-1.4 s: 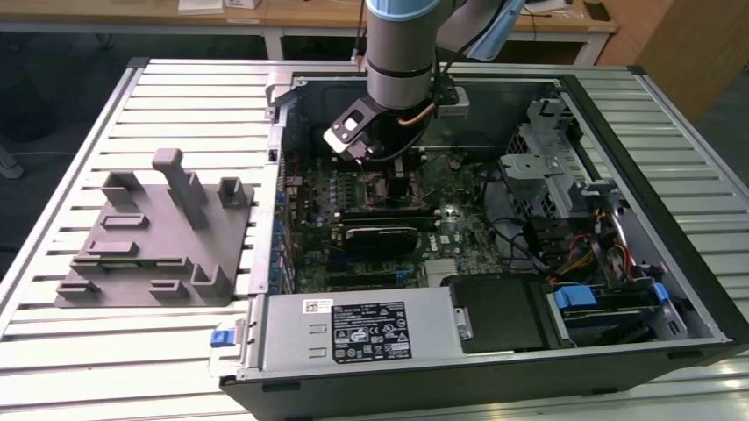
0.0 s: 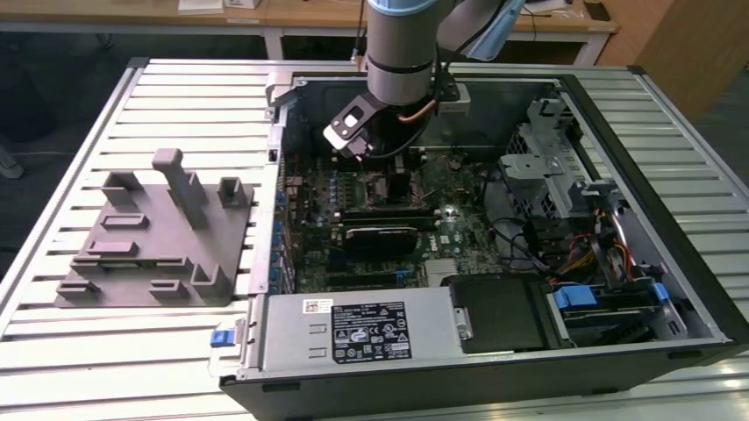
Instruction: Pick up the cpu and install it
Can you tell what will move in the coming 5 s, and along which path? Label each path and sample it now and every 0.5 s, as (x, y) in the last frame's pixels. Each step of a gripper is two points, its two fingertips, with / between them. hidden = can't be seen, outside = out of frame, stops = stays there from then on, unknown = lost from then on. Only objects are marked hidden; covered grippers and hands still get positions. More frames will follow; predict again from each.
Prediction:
gripper: (392, 208)/(389, 181) (392, 205)/(389, 178) (392, 205)/(389, 178) (392, 203)/(389, 182) (391, 198)/(390, 188) stops

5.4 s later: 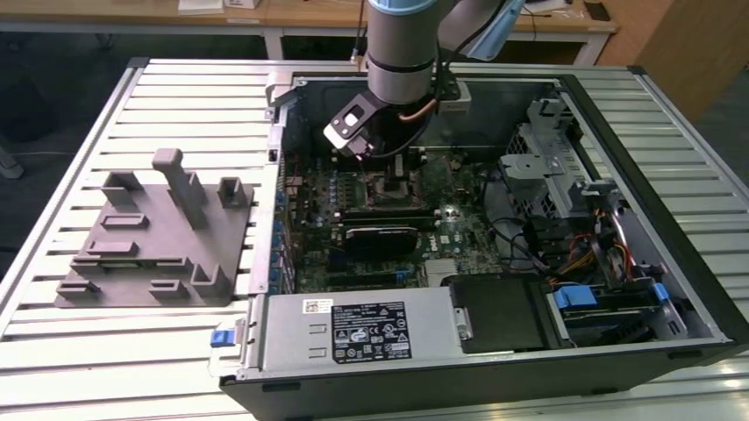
gripper: (391, 193)/(391, 193) (391, 189)/(391, 189) (392, 182)/(392, 182) (393, 174)/(393, 174) (394, 169)/(394, 168) stops

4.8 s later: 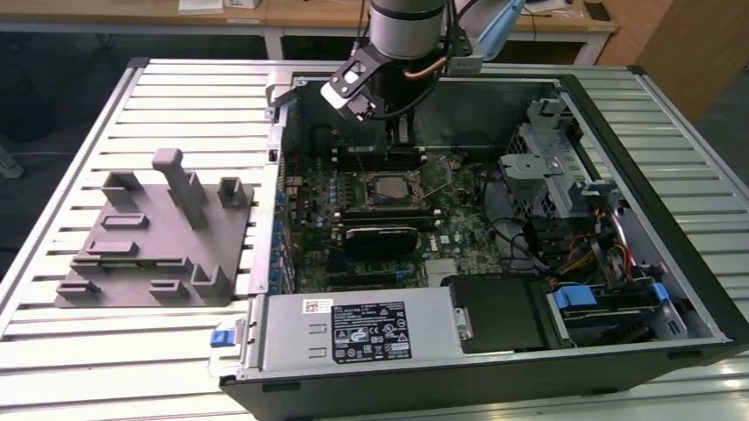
gripper: (394, 166)/(394, 166) (396, 166)/(395, 166) (401, 166)/(401, 166) (408, 166)/(408, 165) (418, 165)/(418, 165) (430, 165)/(430, 165) (443, 165)/(443, 164) (455, 164)/(455, 164) (459, 167)/(459, 166) (459, 170)/(459, 170) (459, 174)/(458, 174)

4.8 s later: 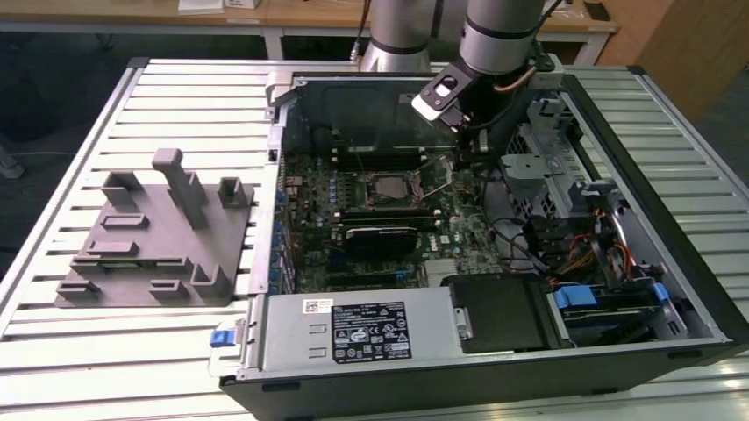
metal CPU socket load plate: (434, 177) (434, 177) (433, 176) (432, 175) (426, 173) (421, 172) (416, 172) (408, 175) (396, 184) stops
gripper: (459, 173)/(459, 172) (458, 176)/(458, 176) (457, 176)/(457, 176) (451, 176)/(451, 176) (443, 176)/(443, 176) (435, 176)/(435, 176) (428, 177)/(428, 176) (419, 177)/(419, 176) (410, 177)/(410, 177) (401, 177)/(401, 177) (398, 178)/(398, 178)

